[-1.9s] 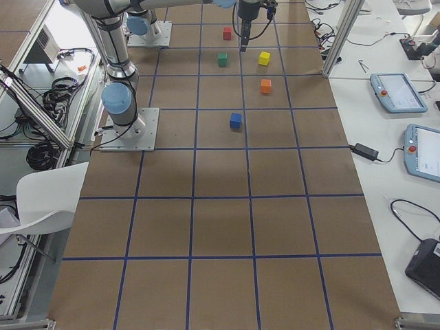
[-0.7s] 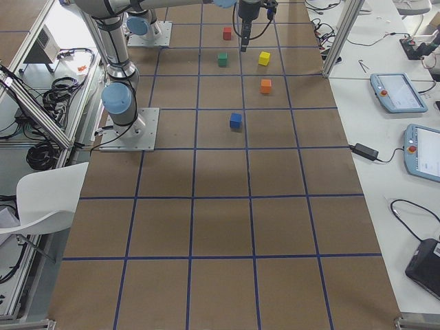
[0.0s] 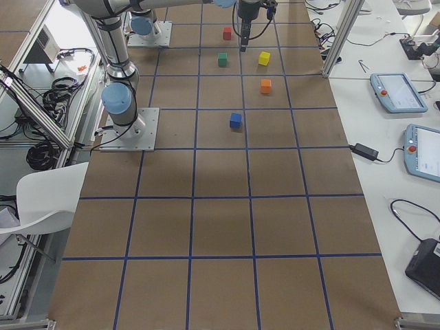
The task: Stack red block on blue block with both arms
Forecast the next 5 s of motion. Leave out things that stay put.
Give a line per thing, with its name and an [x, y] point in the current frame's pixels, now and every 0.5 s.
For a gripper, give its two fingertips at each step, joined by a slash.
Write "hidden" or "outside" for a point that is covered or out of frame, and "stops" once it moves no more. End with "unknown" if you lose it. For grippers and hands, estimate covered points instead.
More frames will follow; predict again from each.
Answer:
red block: [227, 33] [227, 33] [227, 33] [227, 33] [227, 33] [227, 33] hidden hidden hidden [235, 70] [233, 74]
robot's left gripper: outside/[234, 6] [230, 17]/[228, 24] [225, 24]/[224, 31] [225, 26]/[223, 34] [226, 28]/[224, 35] [227, 29]/[226, 34] [234, 19]/[234, 24] [239, 30]/[238, 35] [237, 50]/[237, 55] [233, 66]/[232, 72] [231, 70]/[230, 76]

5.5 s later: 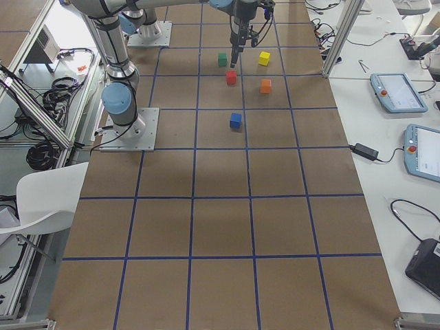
red block: [231, 78] [231, 78] [231, 78] [231, 78] [231, 78] [231, 78] [231, 78] [233, 82] [236, 88] [239, 94] [239, 101]
robot's left gripper: [235, 51]/[234, 61] [240, 10]/[239, 18] outside outside outside/[230, 3] outside/[229, 5] outside/[233, 4] stops
robot's right gripper: [241, 40]/[240, 52] [232, 45]/[233, 57] [226, 55]/[229, 66] [227, 62]/[230, 73] [230, 67]/[233, 78] [229, 71]/[232, 82] [230, 73]/[232, 83] [229, 77]/[230, 83] [235, 71]/[236, 77] [239, 89]/[237, 97] [236, 103]/[233, 110]

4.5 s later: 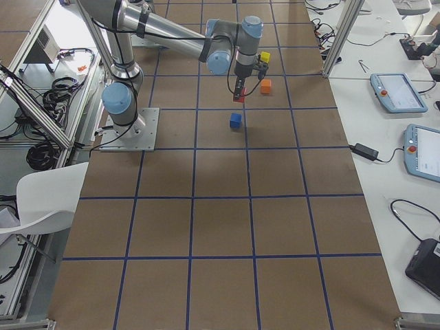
red block: [239, 95] [239, 102] [238, 108] [238, 110] [237, 111] stops
robot's right gripper: [239, 91]/[237, 98] [236, 103]/[233, 111] [238, 106]/[235, 114] [235, 108]/[234, 116] [235, 109]/[233, 117] [238, 111]/[236, 119] [238, 111]/[236, 119] [237, 111]/[235, 119] [237, 111]/[235, 119] [237, 109]/[234, 120] [239, 103]/[235, 116]

